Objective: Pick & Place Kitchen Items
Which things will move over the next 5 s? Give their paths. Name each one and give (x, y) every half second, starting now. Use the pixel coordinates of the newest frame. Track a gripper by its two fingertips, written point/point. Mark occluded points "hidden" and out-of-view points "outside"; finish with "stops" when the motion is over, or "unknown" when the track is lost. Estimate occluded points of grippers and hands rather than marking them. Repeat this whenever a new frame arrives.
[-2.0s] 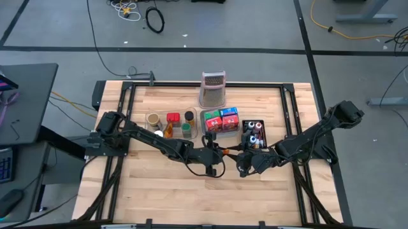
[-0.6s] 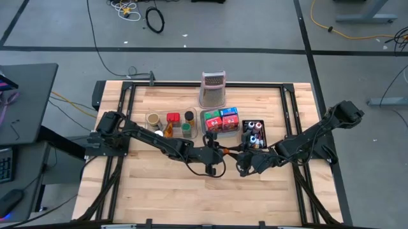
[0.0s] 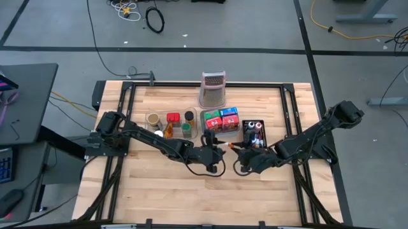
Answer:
small bottle with orange band: (230, 145) (244, 137) (255, 132) (255, 137) hidden hidden hidden hidden hidden hidden (257, 144)
robot's left gripper: (225, 142)/(225, 151) (225, 142)/(225, 151) (225, 141)/(226, 150) (225, 141)/(226, 150) (225, 141)/(226, 150) (218, 157)/(218, 166) (208, 159)/(208, 167) stops
robot's right gripper: (231, 147)/(231, 144) (239, 140)/(240, 136) (256, 134)/(258, 131) (256, 136)/(258, 133) (254, 133)/(258, 127) (240, 139)/(243, 133) (234, 146)/(237, 137) (231, 145)/(234, 136) (231, 147)/(233, 138) (229, 176)/(227, 167) (232, 182)/(228, 173)

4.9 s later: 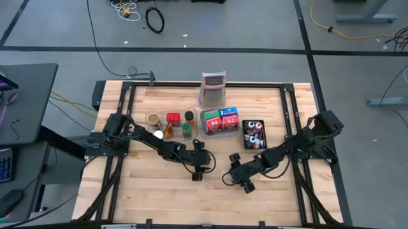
robot's left gripper: (211, 160)/(210, 168) (211, 160)/(210, 168) (211, 160)/(210, 168) (211, 160)/(211, 168) (212, 160)/(212, 168) (212, 160)/(212, 168) (212, 160)/(212, 168) (212, 160)/(212, 168) (212, 160)/(212, 168) (218, 158)/(217, 167) (192, 130)/(193, 140)
robot's right gripper: (232, 183)/(228, 174) (234, 180)/(230, 171) (236, 174)/(236, 164) (240, 173)/(244, 165) (240, 174)/(244, 167) (243, 171)/(244, 168) (251, 152)/(253, 149) (260, 135)/(262, 132) (260, 134)/(263, 131) (256, 136)/(260, 130) (252, 139)/(253, 132)

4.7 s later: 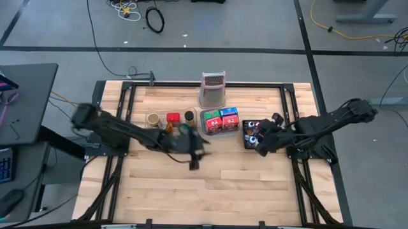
robot's left gripper: (213, 146)/(213, 156) (178, 130)/(177, 140) (162, 126)/(162, 136) stops
robot's right gripper: (254, 135)/(258, 129) (250, 145)/(250, 138) (255, 149)/(253, 141) (268, 143)/(266, 136) (270, 142)/(268, 135) (263, 147)/(261, 139) (261, 148)/(259, 141) (262, 150)/(259, 143) (258, 148)/(256, 141) (257, 145)/(256, 138) (257, 145)/(256, 138)

